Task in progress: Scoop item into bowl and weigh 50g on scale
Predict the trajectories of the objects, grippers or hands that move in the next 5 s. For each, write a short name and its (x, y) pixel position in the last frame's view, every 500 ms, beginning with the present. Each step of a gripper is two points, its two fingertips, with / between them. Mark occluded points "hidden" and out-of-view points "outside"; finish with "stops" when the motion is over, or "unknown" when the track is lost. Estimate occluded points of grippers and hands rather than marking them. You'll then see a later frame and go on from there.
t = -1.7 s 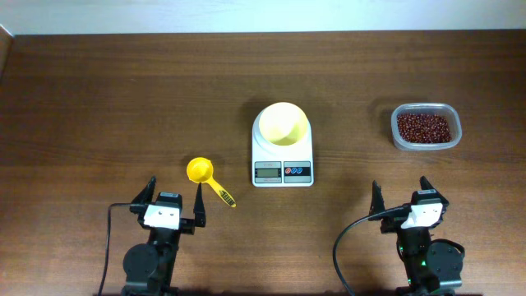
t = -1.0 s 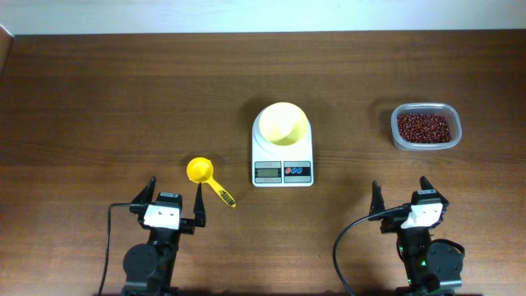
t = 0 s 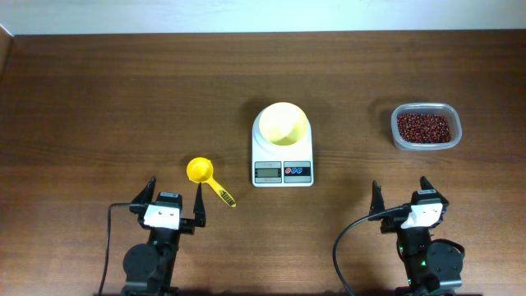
robot's left gripper: (155, 178)/(199, 184) (155, 178)/(200, 184) (155, 178)/(200, 184) (155, 178)/(199, 184) (143, 170)/(192, 174) (140, 172)/(188, 175) (134, 147)/(183, 146) (152, 123)/(197, 123) (176, 152)/(214, 144) (166, 177)/(199, 151) (163, 198)/(186, 164)

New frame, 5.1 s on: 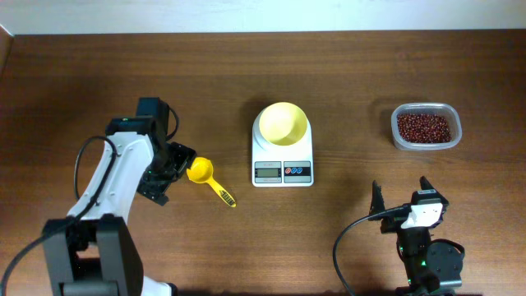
yellow measuring scoop: (208, 178) (208, 178) (208, 178) (208, 178) (208, 177) (208, 168) (214, 148) (236, 125) (230, 115) stops
robot's left gripper: (167, 200)/(188, 169) (179, 192)/(197, 167) (183, 188)/(198, 168) (186, 188)/(197, 175) (188, 186)/(196, 175) (193, 180)/(193, 180) (198, 152)/(198, 152) (223, 123)/(223, 123) (215, 116)/(215, 116) stops
robot's right gripper: (376, 182)/(420, 178) (376, 182)/(420, 178) (376, 182)/(420, 178) (376, 182)/(420, 178) (376, 182)/(420, 178) (376, 182)/(420, 178) (376, 182)/(420, 178) (376, 182)/(420, 178) (376, 181)/(421, 177) (360, 185)/(387, 178) (372, 176)/(395, 171)

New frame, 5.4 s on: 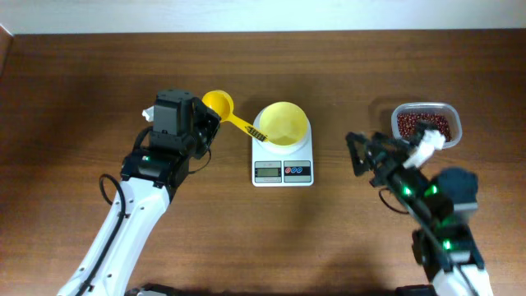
yellow measuring scoop: (228, 113) (236, 121) (250, 132) (260, 138) (265, 139) stops
robot's left gripper: (214, 116)/(214, 116) (223, 128)/(223, 128) (234, 140)/(234, 140) (249, 144)/(249, 144) (251, 145)/(251, 145) (257, 147)/(257, 147) stops
robot's right gripper: (346, 135)/(369, 134) (309, 150)/(320, 150) (279, 151)/(292, 138) (276, 152)/(284, 144) (271, 156)/(278, 149) (273, 154)/(277, 150) stops

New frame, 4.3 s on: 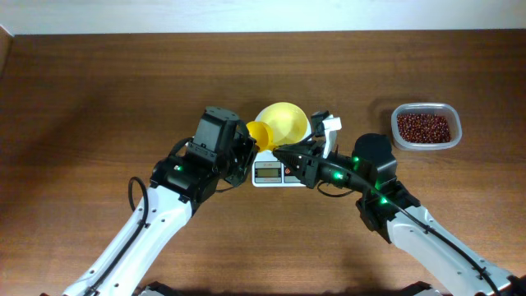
yellow measuring scoop: (268, 142) (268, 141) (269, 141) (269, 141) (269, 141) (269, 142) (269, 142) (271, 140) (286, 124) (332, 118) (384, 104)
robot's left gripper: (257, 149)/(257, 149) (256, 149)/(256, 149) (257, 147)/(257, 147) (257, 147)/(257, 147) (257, 147)/(257, 147) (257, 149)/(257, 149) (257, 149)/(257, 149) (256, 154)/(261, 138) (256, 122)/(278, 105) (226, 109)/(261, 93) (236, 130)/(238, 129)
robot's right gripper: (275, 152)/(277, 150) (276, 150)/(277, 149) (275, 150)/(278, 149) (275, 150)/(277, 149) (275, 150)/(277, 149) (275, 150)/(277, 149) (277, 150)/(277, 150) (277, 149)/(277, 149) (291, 132)/(292, 132) (337, 128)/(337, 128) (395, 122)/(395, 122)

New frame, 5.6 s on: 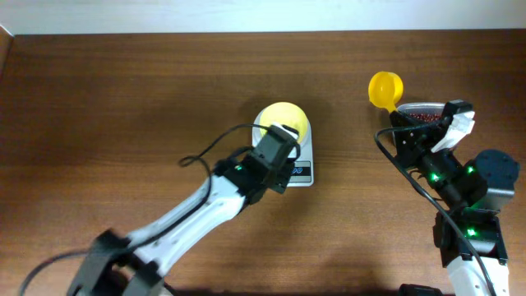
yellow measuring scoop: (390, 99) (390, 99) (389, 99) (389, 99) (388, 100) (387, 100) (398, 84) (417, 60) (424, 54) (417, 57) (414, 55)
robot's left gripper: (278, 163)/(278, 163) (294, 172)/(294, 172) (292, 171)/(292, 171) (291, 170)/(291, 170) (291, 170)/(291, 170) (288, 169)/(288, 169) (288, 148)/(288, 148) (130, 59)/(140, 58) (101, 59)/(151, 46) (146, 84)/(195, 97) (188, 128)/(227, 152)
robot's right gripper: (394, 113)/(394, 113) (394, 113)/(394, 113) (393, 113)/(393, 113) (393, 113)/(393, 113) (392, 114)/(392, 114) (391, 114)/(392, 114) (402, 101)/(402, 101) (416, 74)/(416, 74) (422, 69)/(423, 69) (417, 67)/(417, 67) (414, 66)/(415, 66)

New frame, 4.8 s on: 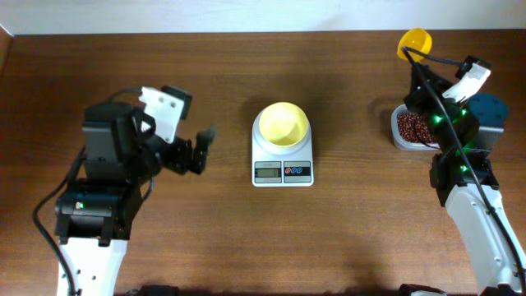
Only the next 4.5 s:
yellow measuring scoop: (417, 55) (409, 56) (382, 59) (381, 61) (382, 62) (389, 68) (397, 74) (411, 85) (435, 102) (439, 105)
robot's left gripper: (171, 115)/(215, 134) (192, 133)/(226, 168) (189, 130)/(224, 165) (198, 148)/(226, 187) (198, 153)/(221, 193) (211, 152)/(231, 191) (208, 151)/(228, 190) stops
robot's right gripper: (417, 66)/(417, 66) (409, 67)/(409, 67) (390, 71)/(390, 71) (388, 73)/(388, 73) (388, 73)/(388, 73) (388, 73)/(388, 73) (384, 85)/(384, 85) (415, 97)/(415, 97) (437, 110)/(437, 110) (438, 110)/(438, 110)

